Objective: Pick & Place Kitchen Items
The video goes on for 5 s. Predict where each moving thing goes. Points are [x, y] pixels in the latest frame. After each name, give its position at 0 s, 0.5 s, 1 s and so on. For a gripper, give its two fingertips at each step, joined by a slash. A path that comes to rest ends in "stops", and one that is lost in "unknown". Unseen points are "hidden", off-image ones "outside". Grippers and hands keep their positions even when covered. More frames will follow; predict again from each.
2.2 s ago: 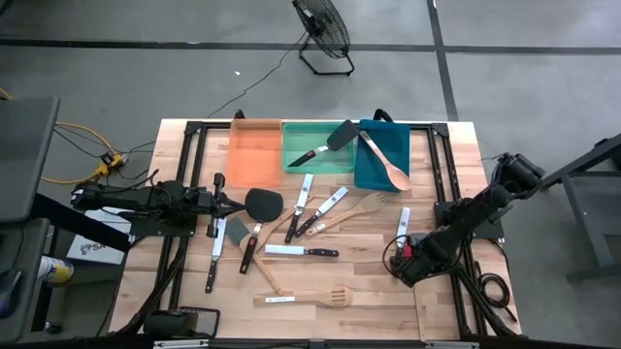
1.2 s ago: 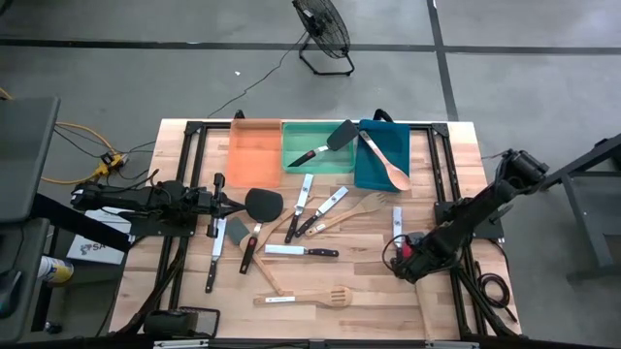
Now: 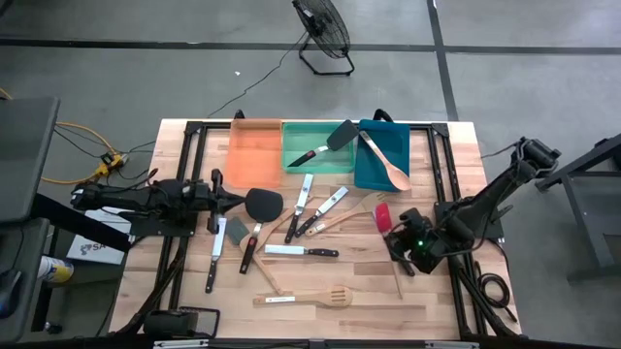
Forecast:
red spatula with wooden handle: [389, 245] [363, 197] [334, 167] [323, 170] [323, 170] [323, 170] [323, 170] [324, 169] [314, 153] [305, 137] [309, 128]
robot's left gripper: [246, 200]/[246, 201] [243, 187]/[243, 200] [258, 182]/[260, 196] [297, 173]/[298, 186] [322, 177]/[322, 189] [327, 178]/[326, 187] [326, 181]/[326, 186] [324, 171]/[324, 175] [311, 145]/[313, 149] [307, 134]/[309, 138] [310, 132]/[311, 135]
robot's right gripper: [386, 237]/[388, 235] [360, 199]/[363, 196] [331, 172]/[332, 169] [322, 174]/[322, 170] [322, 176]/[322, 172] [322, 176]/[322, 171] [321, 176]/[322, 167] [329, 167]/[333, 156] [332, 171]/[337, 161] [333, 175]/[338, 165] [335, 175]/[342, 166]

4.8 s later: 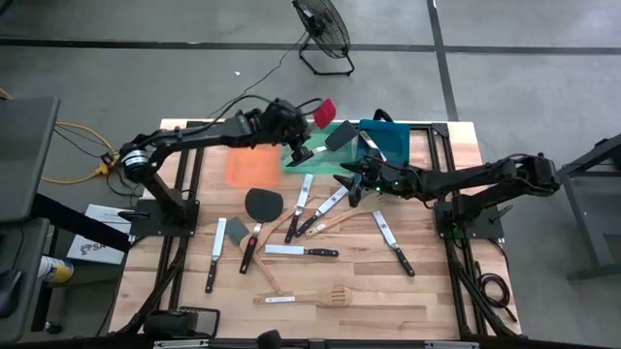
red spatula with wooden handle: [306, 127] [314, 129] [316, 134] [322, 144] stops
robot's left gripper: [307, 131]/[309, 135] [311, 134]/[313, 138] [311, 138]/[314, 142] [312, 139]/[315, 145] [310, 139]/[314, 147] [304, 139]/[306, 145] [291, 160]/[291, 160] [286, 166]/[286, 166] [282, 176]/[282, 176] stops
robot's right gripper: [334, 176]/[340, 166] [345, 171]/[354, 163] [354, 167]/[363, 159] [354, 167]/[363, 159] [355, 168]/[364, 160] [357, 181]/[366, 173] [354, 200]/[357, 188] [351, 212]/[351, 199] [357, 220]/[353, 208] stops

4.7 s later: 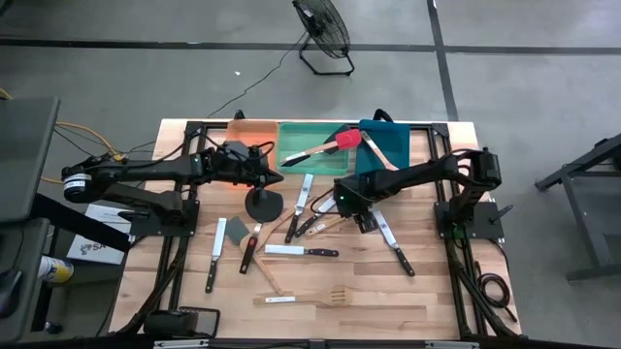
slotted wooden fork: [349, 213] [349, 214] [350, 216] [358, 215] [359, 207] [359, 200] [359, 200] [359, 200] [358, 201] [360, 200] [371, 189]
robot's right gripper: [354, 217]/[351, 206] [355, 220]/[351, 211] [355, 219]/[354, 215] [360, 221]/[360, 217] [369, 202]/[369, 202] [362, 209]/[363, 206] [357, 208]/[360, 198] [357, 207]/[359, 198] [357, 207]/[358, 203] [356, 207]/[357, 203] [368, 194]/[370, 191]

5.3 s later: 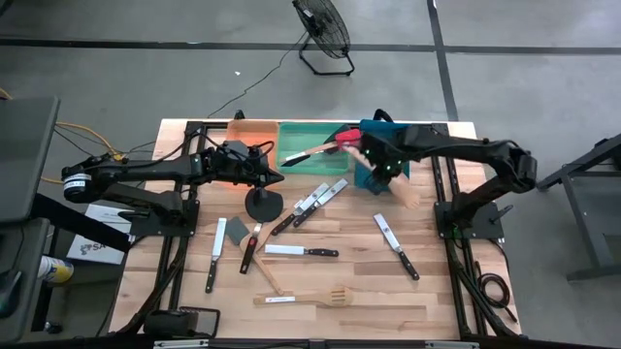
slotted wooden fork: [384, 176] [386, 170] [389, 164] stops
robot's right gripper: [381, 179]/[383, 176] [394, 156]/[398, 155] [389, 161]/[393, 160] [384, 160]/[388, 158] [384, 158]/[389, 156] [392, 163]/[397, 160] [402, 208]/[408, 204] [399, 250]/[411, 242] [400, 260]/[411, 253] [401, 260]/[413, 253] [398, 260]/[406, 254]

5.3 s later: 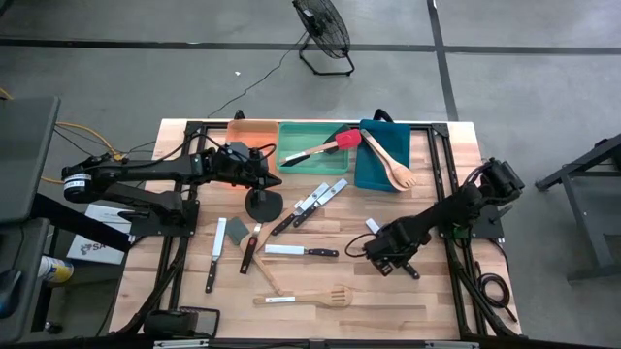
black-handled knife: [393, 249] [380, 241] [352, 212] [332, 191] [316, 176] [307, 175] [307, 172] [307, 170] [297, 160] [286, 151] [271, 143]
robot's left gripper: [282, 181]/[282, 181] [282, 181]/[282, 181] [284, 179]/[284, 179] [288, 179]/[288, 179] [298, 176]/[297, 185] [305, 179]/[303, 191] [306, 178]/[304, 189] [305, 181]/[304, 187] [303, 179]/[303, 184] [281, 161]/[284, 166] [259, 157]/[263, 160]
robot's right gripper: [399, 258]/[403, 255] [388, 251]/[391, 248] [354, 224]/[357, 220] [324, 190]/[326, 186] [312, 185]/[313, 180] [305, 183]/[305, 178] [300, 181]/[300, 176] [300, 180]/[301, 175] [301, 183]/[304, 167] [305, 180]/[311, 165] [305, 181]/[311, 166]

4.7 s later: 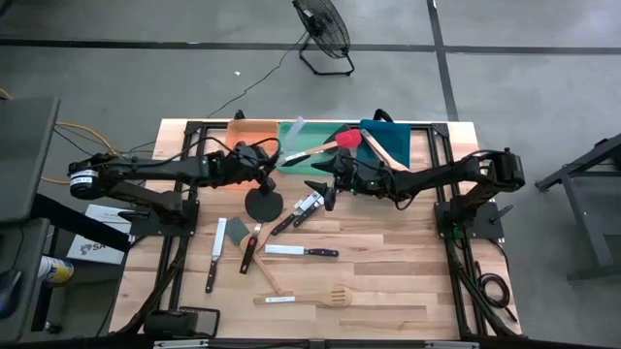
black-handled knife: [282, 147] [263, 140] [255, 144] [255, 151] [255, 156] stops
robot's left gripper: [272, 160]/[275, 164] [251, 157]/[255, 160] [242, 162]/[246, 165] [241, 170]/[245, 173] [241, 170]/[246, 174] [243, 166]/[248, 171] [245, 170]/[250, 174] [233, 193]/[239, 197] [218, 222]/[224, 226] [209, 245]/[216, 249] [205, 258]/[216, 264]
robot's right gripper: [305, 181]/[311, 166] [305, 181]/[311, 166] [305, 181]/[311, 166] [306, 181]/[312, 167] [306, 182]/[312, 167] [308, 186]/[314, 172] [309, 191]/[315, 177] [313, 191]/[319, 177] stops

